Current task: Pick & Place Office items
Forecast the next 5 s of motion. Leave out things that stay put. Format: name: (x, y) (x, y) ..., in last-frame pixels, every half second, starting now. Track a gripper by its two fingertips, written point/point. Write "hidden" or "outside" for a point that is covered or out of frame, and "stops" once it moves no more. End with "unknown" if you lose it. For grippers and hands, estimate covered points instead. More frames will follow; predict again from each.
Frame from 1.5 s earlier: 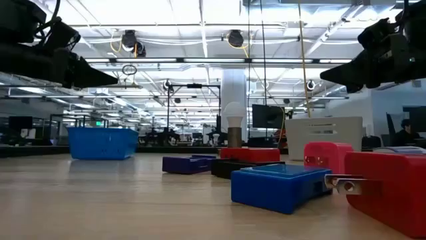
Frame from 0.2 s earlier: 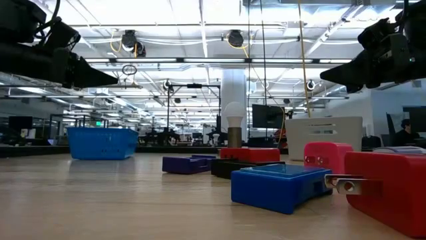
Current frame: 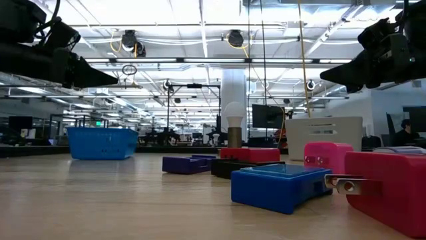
robot's left gripper: (119, 81)/(119, 81) (119, 81)/(119, 81) (119, 81)/(119, 81) (119, 81)/(119, 81) (120, 75)/(120, 74) (119, 82)/(118, 80) (115, 85)/(115, 85) stops
robot's right gripper: (322, 104)/(322, 104) (322, 104)/(322, 104) (322, 104)/(322, 104) (322, 104)/(322, 104) (320, 92)/(320, 92) (320, 90)/(320, 90) (320, 92)/(320, 92) (318, 70)/(318, 70) (339, 79)/(336, 80) (414, 113)/(371, 116) outside/(395, 144)

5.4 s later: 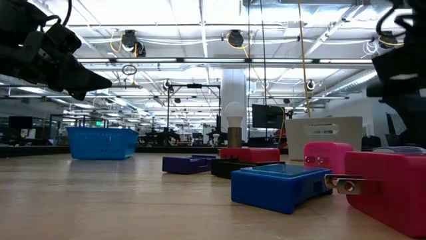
white wall charger: (406, 157) (406, 157) (392, 111) (374, 54) (360, 25) (358, 24) (358, 22) (331, 20) (321, 54) (322, 100) (321, 133)
robot's right gripper: outside/(418, 167) outside/(425, 189) outside/(403, 164) (369, 50)/(343, 64) (360, 38)/(339, 51) (359, 57)/(339, 67) (360, 57)/(340, 67) (329, 29)/(319, 39) (311, 65)/(312, 69) (320, 116)/(321, 115) (319, 140)/(321, 138)

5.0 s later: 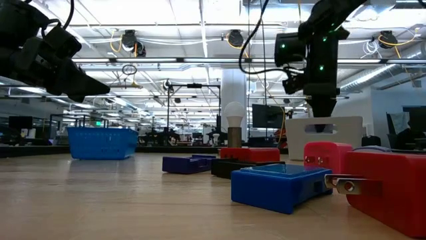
robot's left gripper: (110, 91)/(110, 90) (110, 91)/(110, 90) (111, 91)/(110, 90) (111, 91)/(110, 90) (111, 91)/(110, 90) (111, 91)/(110, 90) (110, 92)/(109, 91) (109, 93)/(108, 92) (121, 79)/(121, 79) (174, 87)/(174, 87) (209, 108)/(186, 102)
robot's right gripper: (319, 140)/(321, 138) (323, 161)/(325, 158) (326, 169)/(328, 167) (319, 156)/(321, 153) (302, 72)/(302, 77) (316, 51)/(315, 51) (317, 64)/(317, 64) (316, 84)/(316, 84) (316, 85)/(316, 85) (317, 95)/(317, 95) (317, 100)/(317, 100)

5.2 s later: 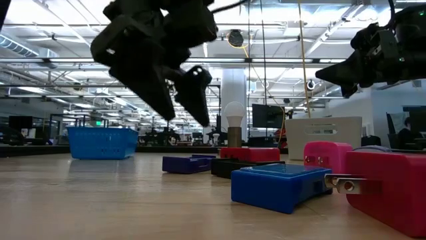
purple plastic box: (189, 165) (194, 157) (200, 136) (198, 115) (185, 86) (132, 22) (116, 43) (110, 59) (114, 54) (116, 93) (113, 131)
robot's left gripper: (210, 127)/(178, 124) (215, 159)/(179, 166) (220, 157)/(185, 164) (211, 158)/(203, 159) (203, 82)/(200, 82) (144, 23)/(142, 21) (121, 50)/(119, 49) (120, 65)/(119, 64) (125, 53)/(124, 52) (126, 96)/(127, 95) (116, 138)/(116, 138)
robot's right gripper: (317, 102)/(317, 102) (317, 103)/(317, 103) (317, 103)/(317, 103) (318, 104)/(318, 104) (318, 107)/(318, 107) (319, 109)/(319, 109) stops

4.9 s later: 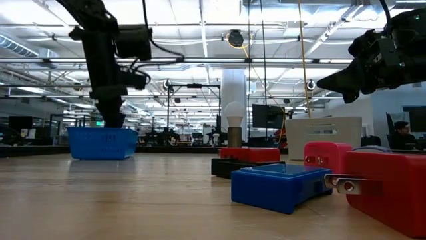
purple plastic box: (114, 129) (111, 144) (111, 146) (111, 152) stops
robot's left gripper: (118, 134)/(118, 134) (112, 148)/(112, 149) (112, 149)/(112, 151) (114, 151)/(115, 155) (124, 134)/(125, 138) (141, 77)/(142, 75) (121, 28)/(121, 28) (116, 46)/(116, 46) (117, 63)/(116, 63) (117, 70)/(117, 70) (117, 70)/(117, 70)

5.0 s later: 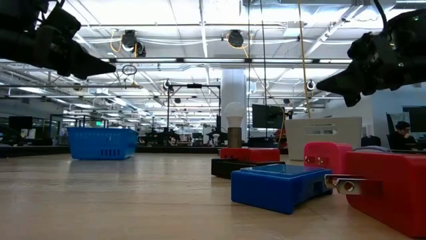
pink wall charger: (328, 160) (328, 160) (328, 160) (328, 160) (328, 160) (328, 160) (327, 159) hidden (321, 33) (323, 38) (327, 48)
robot's right gripper: (319, 112)/(319, 112) (306, 80)/(306, 80) (299, 96)/(286, 99) (331, 111)/(289, 116) (340, 161)/(296, 158) (340, 188)/(297, 181) (326, 184)/(302, 180) (288, 11)/(273, 21) (318, 15)/(312, 23) (324, 58)/(318, 63) (328, 65)/(323, 70)

